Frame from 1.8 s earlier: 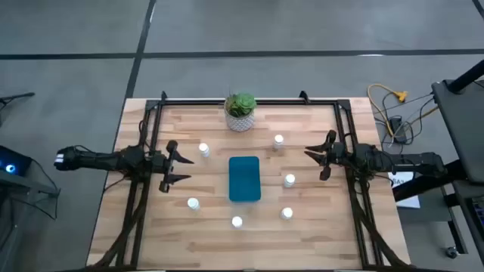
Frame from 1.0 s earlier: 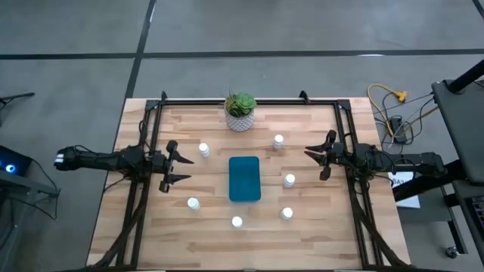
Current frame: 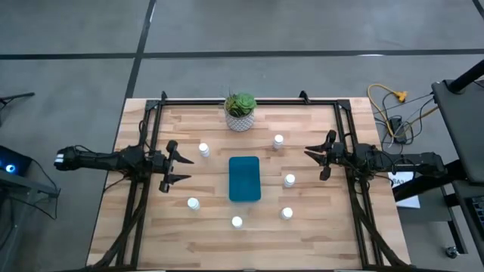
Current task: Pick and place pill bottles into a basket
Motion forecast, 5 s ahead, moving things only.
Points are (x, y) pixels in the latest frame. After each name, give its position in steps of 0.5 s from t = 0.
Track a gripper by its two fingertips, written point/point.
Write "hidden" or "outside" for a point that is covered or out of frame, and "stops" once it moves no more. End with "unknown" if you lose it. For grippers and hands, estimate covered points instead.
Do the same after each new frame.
robot's left gripper: (194, 166)/(192, 177) (194, 166)/(192, 177) (194, 166)/(192, 177) (194, 166)/(192, 177) (194, 166)/(192, 177) (194, 165)/(192, 177) (186, 156)/(181, 166) (149, 139)/(141, 150) (147, 114)/(140, 121) (135, 95)/(126, 102) (104, 70)/(95, 84)
robot's right gripper: (304, 151)/(305, 148) (304, 151)/(305, 148) (304, 151)/(305, 148) (304, 151)/(305, 148) (304, 151)/(305, 148) (304, 151)/(305, 148) (307, 147)/(308, 144) (326, 133)/(325, 131) (353, 117)/(351, 116) (399, 94)/(398, 91) (422, 59)/(421, 55)

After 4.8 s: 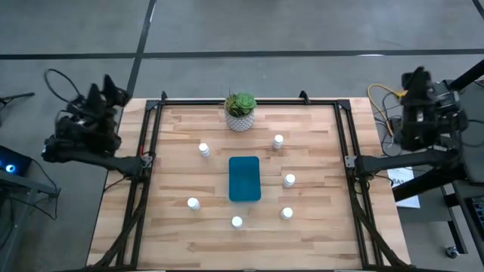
robot's left gripper: (121, 78)/(111, 87) (135, 65)/(131, 81) (173, 81)/(175, 99) (204, 111)/(205, 127) (196, 129)/(197, 143) (194, 132)/(195, 145) (190, 124)/(192, 137) (189, 120)/(192, 133) stops
robot's right gripper: (420, 70)/(420, 66) (396, 58)/(396, 53) (334, 78)/(335, 73) (303, 111)/(303, 107) (293, 129)/(293, 126) (287, 146)/(286, 142) (299, 161)/(298, 157) (297, 175)/(296, 170) (294, 180)/(293, 171) (293, 181)/(292, 172) (291, 184)/(290, 175)

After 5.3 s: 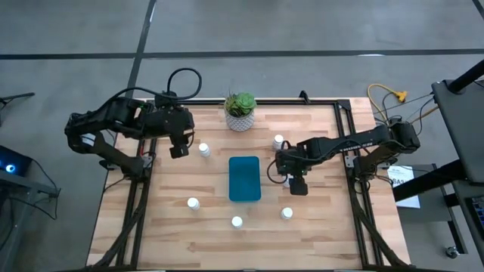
white pill bottle: (289, 181) (289, 181) (289, 181) (289, 181) (289, 182) (289, 181) (290, 177) (291, 167) (287, 155) (272, 142) (255, 137)
robot's right gripper: (289, 183)/(288, 174) (288, 184)/(287, 175) (288, 185)/(287, 176) (287, 185)/(287, 176) (287, 184)/(287, 178) (289, 184)/(288, 178) (288, 181)/(287, 174) (286, 173)/(284, 165) (290, 158)/(288, 151) (270, 143)/(270, 135) (258, 139)/(258, 131)

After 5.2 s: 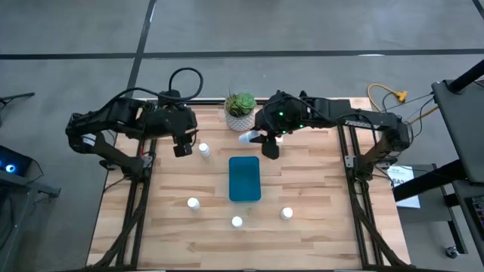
white pill bottle: (249, 138) (240, 142) (244, 149) (248, 156) (250, 161) (249, 162) (248, 164) (250, 166) stops
robot's right gripper: (250, 139)/(251, 132) (241, 144)/(241, 137) (246, 151)/(245, 144) (247, 158)/(246, 151) (248, 164)/(246, 157) (249, 165)/(247, 158) (248, 166)/(246, 160) (249, 167)/(248, 160) stops

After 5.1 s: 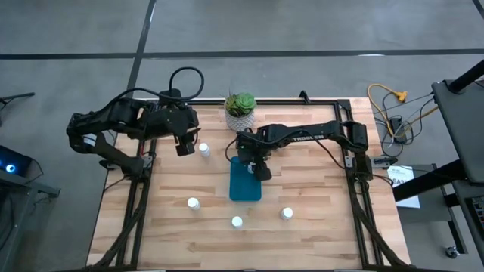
robot's right gripper: (252, 169)/(250, 162) (253, 169)/(251, 162) (253, 169)/(251, 161) (251, 165)/(249, 157) (250, 158)/(249, 150) (256, 157)/(255, 149) (267, 174)/(265, 165) (274, 190)/(273, 181) (279, 205)/(280, 193) (281, 215)/(283, 200) (289, 216)/(290, 203)

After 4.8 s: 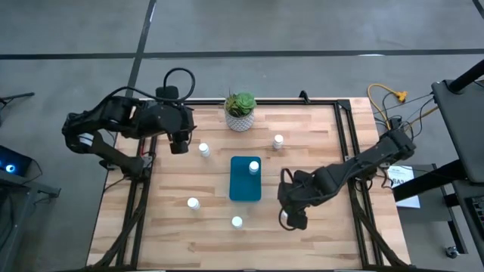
white pill bottle: (287, 214) (287, 214) hidden hidden hidden (287, 205) (292, 181) (281, 164) (266, 164) (250, 167) (250, 170)
robot's left gripper: (193, 110)/(196, 124) (194, 114)/(197, 127) (193, 112)/(195, 126) (191, 111)/(193, 125) (191, 111)/(193, 125) (191, 111)/(193, 125) (190, 110)/(194, 123) (191, 110)/(197, 122) (191, 108)/(197, 120) (175, 99)/(183, 110) (176, 99)/(184, 111)
robot's right gripper: (289, 213)/(291, 199) (288, 217)/(290, 205) (287, 219)/(287, 207) (285, 220)/(286, 209) (284, 219)/(285, 212) (284, 212)/(284, 205) (290, 185)/(290, 178) (282, 168)/(281, 161) (261, 162)/(261, 155) (250, 168)/(249, 161) (251, 172)/(250, 165)

